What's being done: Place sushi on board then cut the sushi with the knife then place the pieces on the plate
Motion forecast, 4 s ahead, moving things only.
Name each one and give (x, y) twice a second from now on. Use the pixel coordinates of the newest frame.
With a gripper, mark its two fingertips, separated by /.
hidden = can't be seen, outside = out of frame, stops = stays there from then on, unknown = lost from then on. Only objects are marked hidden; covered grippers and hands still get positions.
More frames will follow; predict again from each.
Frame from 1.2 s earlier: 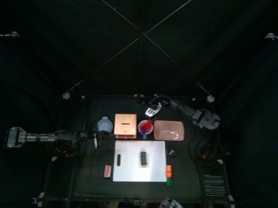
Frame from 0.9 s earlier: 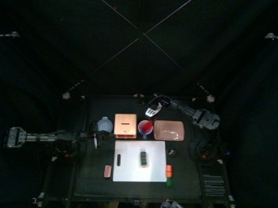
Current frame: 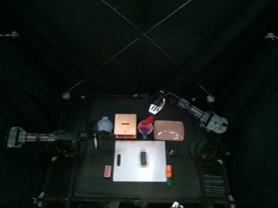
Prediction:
red plastic knife: (152, 118) (157, 115) (154, 128) (151, 139) (148, 143) (148, 144) (147, 146) (147, 147) (146, 148)
robot's left gripper: (112, 133)/(112, 133) (113, 132)/(113, 132) (113, 134)/(113, 134) (115, 138)/(115, 141) (123, 137)/(122, 148) (129, 139)/(129, 149) (134, 141)/(134, 150) (135, 141)/(134, 150) (136, 143)/(135, 150)
robot's right gripper: (155, 116)/(156, 115) (161, 115)/(162, 114) (162, 128)/(162, 127) (160, 142)/(160, 141) (158, 146)/(158, 144) (157, 146)/(157, 145) (156, 148)/(156, 147) stops

